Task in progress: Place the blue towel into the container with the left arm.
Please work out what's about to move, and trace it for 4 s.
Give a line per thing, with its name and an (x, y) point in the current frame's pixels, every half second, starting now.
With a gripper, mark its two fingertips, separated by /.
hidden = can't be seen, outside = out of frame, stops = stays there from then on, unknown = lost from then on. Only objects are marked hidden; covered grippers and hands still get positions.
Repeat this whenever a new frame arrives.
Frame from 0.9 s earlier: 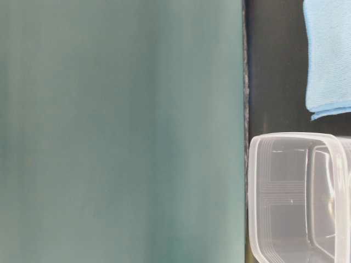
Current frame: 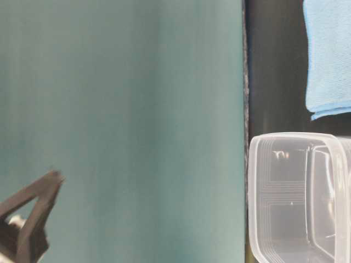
blue towel: (339, 44) (339, 44) (339, 44) (328, 43) (272, 37) (240, 76) (241, 175) (263, 211) (305, 210)
black robot gripper: (56, 172)/(63, 177) (162, 118)/(166, 126) (267, 65)/(269, 76) (336, 23)/(336, 34) (262, 21)/(263, 29) (220, 66)/(222, 71) (222, 175)/(225, 180) (244, 215)/(249, 220) (241, 206)/(257, 217)

